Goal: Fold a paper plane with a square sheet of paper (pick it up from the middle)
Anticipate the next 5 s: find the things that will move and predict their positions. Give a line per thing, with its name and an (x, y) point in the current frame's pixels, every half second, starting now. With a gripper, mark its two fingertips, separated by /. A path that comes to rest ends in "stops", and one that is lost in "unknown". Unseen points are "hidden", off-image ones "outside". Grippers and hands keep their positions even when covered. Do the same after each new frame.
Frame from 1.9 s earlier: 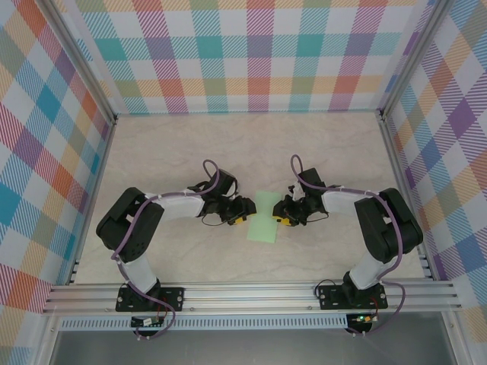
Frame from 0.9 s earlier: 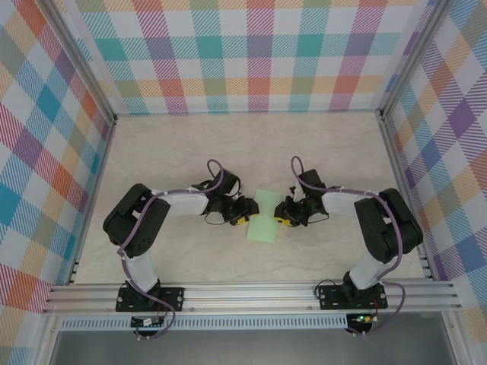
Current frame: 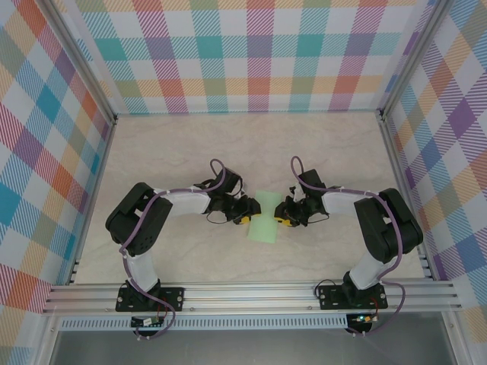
light green folded paper: (264, 217) (264, 217) (263, 214) (254, 211) (243, 208) (244, 214) (245, 214) (246, 214) (246, 214) (245, 212) (241, 213)
robot's left gripper: (253, 219)/(261, 215) (258, 214)/(263, 212) (261, 211)/(261, 211) (246, 191)/(246, 191) (245, 197)/(245, 197) (246, 206)/(249, 206) (247, 207)/(247, 207) (248, 207)/(248, 207) (248, 207)/(248, 207) (245, 208)/(248, 207) (217, 211)/(230, 207)
robot's right gripper: (274, 218)/(278, 221) (274, 218)/(278, 221) (279, 213)/(284, 216) (284, 211)/(291, 214) (284, 213)/(292, 217) (268, 224)/(279, 226) (237, 235)/(252, 231) (233, 230)/(248, 226) (242, 229)/(248, 227) (247, 228)/(247, 228) (245, 227)/(245, 227)

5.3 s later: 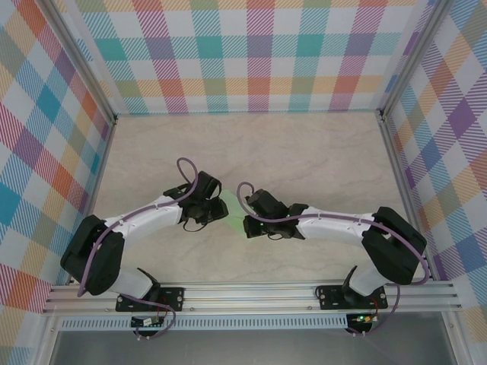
light green folded paper: (238, 214) (240, 219) (240, 219) (241, 219) (243, 218) (245, 217) (248, 216) (248, 216) (246, 216) (244, 216) (251, 214)
robot's left gripper: (217, 215)/(224, 212) (214, 214)/(233, 204) (229, 207)/(238, 200) (235, 202)/(235, 202) (251, 198)/(251, 198) (253, 198)/(253, 198) (253, 203)/(253, 203) (253, 203)/(253, 203) (254, 201)/(254, 201) (224, 192)/(240, 188) (222, 211)/(228, 209)
robot's right gripper: (246, 226)/(246, 226) (245, 224)/(245, 224) (244, 229)/(247, 228) (248, 226)/(259, 221) (274, 224)/(287, 221) (279, 225)/(294, 222) (254, 236)/(269, 229) (246, 236)/(258, 230) (251, 232)/(254, 231) (248, 229)/(250, 228) (254, 227)/(254, 227)

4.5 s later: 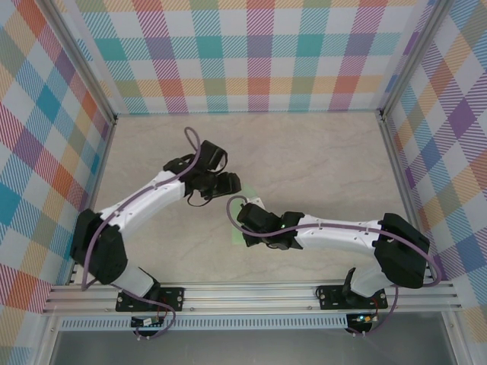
light green folded paper: (244, 216) (251, 214) (258, 213) (264, 211) (269, 208) (259, 212) (252, 215) (247, 218) (247, 217) (247, 209) (243, 209)
robot's left gripper: (221, 192)/(237, 188) (224, 211)/(229, 208) (236, 215)/(240, 213) (238, 215)/(243, 213) (243, 211)/(248, 209) (240, 208)/(244, 206) (237, 212)/(241, 210) (243, 216)/(246, 214) (239, 224)/(241, 223) (234, 216)/(236, 215) (233, 223)/(235, 222)
robot's right gripper: (248, 228)/(250, 228) (254, 227)/(255, 227) (262, 226)/(263, 226) (271, 224)/(271, 224) (265, 222)/(266, 223) (250, 223)/(250, 223) (255, 230)/(257, 230) (258, 232)/(260, 232) (256, 231)/(257, 231) (259, 222)/(259, 222) (247, 221)/(248, 221)

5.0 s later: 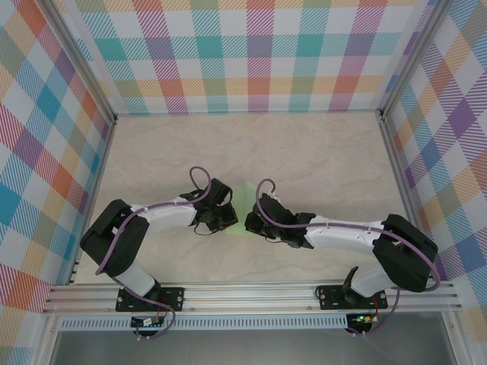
robot's left gripper: (233, 223)/(235, 222) (233, 224)/(235, 223) (232, 223)/(234, 223) (223, 222)/(225, 221) stops

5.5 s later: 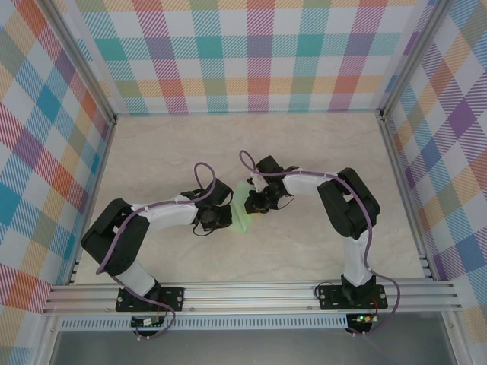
robot's left gripper: (226, 223)/(226, 223) (226, 223)/(226, 223) (228, 217)/(230, 217) (238, 202)/(240, 200) (239, 206)/(241, 204) (239, 209)/(241, 208) stops
robot's right gripper: (246, 213)/(248, 213) (247, 213)/(248, 213) (247, 213)/(248, 213) (248, 213)/(248, 213) (248, 213)/(248, 213) (248, 213)/(248, 213) (246, 212)/(249, 213) (253, 210)/(254, 211) (238, 223)/(238, 223) (242, 227)/(243, 227) (245, 228)/(245, 229)

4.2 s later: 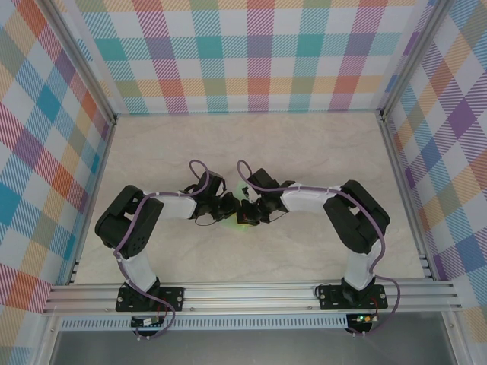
robot's right gripper: (238, 223)/(239, 223) (243, 228)/(244, 228) (242, 224)/(243, 224) (241, 228)/(241, 228) (242, 231)/(242, 231) stops

